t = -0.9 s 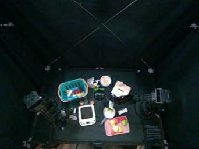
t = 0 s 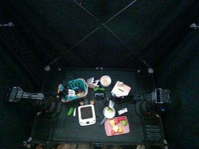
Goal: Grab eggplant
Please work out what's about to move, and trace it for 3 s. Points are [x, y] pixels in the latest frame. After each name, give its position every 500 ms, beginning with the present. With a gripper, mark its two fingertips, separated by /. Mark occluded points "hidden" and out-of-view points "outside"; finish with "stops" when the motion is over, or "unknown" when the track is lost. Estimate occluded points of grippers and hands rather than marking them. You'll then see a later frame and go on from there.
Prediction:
white slotted spatula: [69, 93] [72, 91] [73, 90] [74, 89] stops
robot's left gripper: [73, 88]/[79, 89] [75, 87]/[81, 87] [77, 88]/[82, 87] [78, 88]/[83, 87] stops

